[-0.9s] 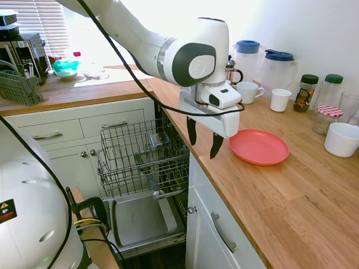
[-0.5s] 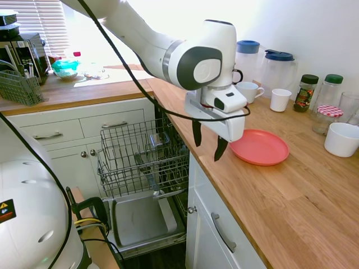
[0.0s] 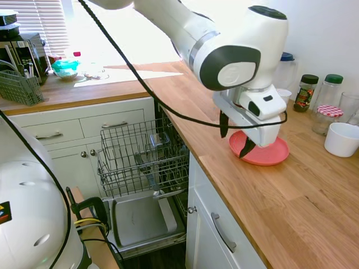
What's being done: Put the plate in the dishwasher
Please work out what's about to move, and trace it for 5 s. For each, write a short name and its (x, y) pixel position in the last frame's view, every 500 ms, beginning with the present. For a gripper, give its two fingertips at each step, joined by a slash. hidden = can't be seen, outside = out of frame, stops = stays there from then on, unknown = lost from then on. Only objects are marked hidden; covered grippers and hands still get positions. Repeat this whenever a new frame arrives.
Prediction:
red plate: (259, 147) (259, 147) (259, 147) (259, 147) (258, 147) (257, 145) (255, 144) (253, 142) (234, 123) (188, 99) (145, 95)
gripper: (243, 157)/(226, 139) (260, 163)/(246, 142) (271, 165)/(257, 143) (275, 169)/(262, 147) (275, 170)/(263, 148) (273, 169)/(264, 153) (271, 166)/(268, 160) (270, 161)/(270, 160) (254, 132)/(254, 132) (202, 98)/(202, 98) (156, 86)/(156, 86)

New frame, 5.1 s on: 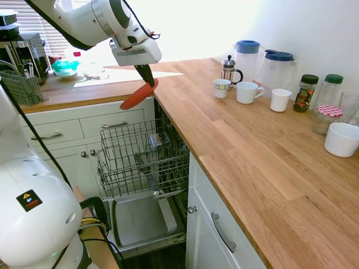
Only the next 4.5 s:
red plate: (139, 94) (130, 103) (141, 114) (135, 135) (128, 143) (125, 145) (125, 145) (123, 147) (120, 148) (119, 148)
gripper: (153, 85)/(153, 85) (140, 87)/(140, 87) (146, 96)/(146, 96) (137, 118)/(137, 118) (122, 125)/(122, 125) (120, 128)/(120, 128) (120, 130)/(120, 130) (121, 124)/(119, 126) (123, 111)/(117, 116) (134, 69)/(121, 76)

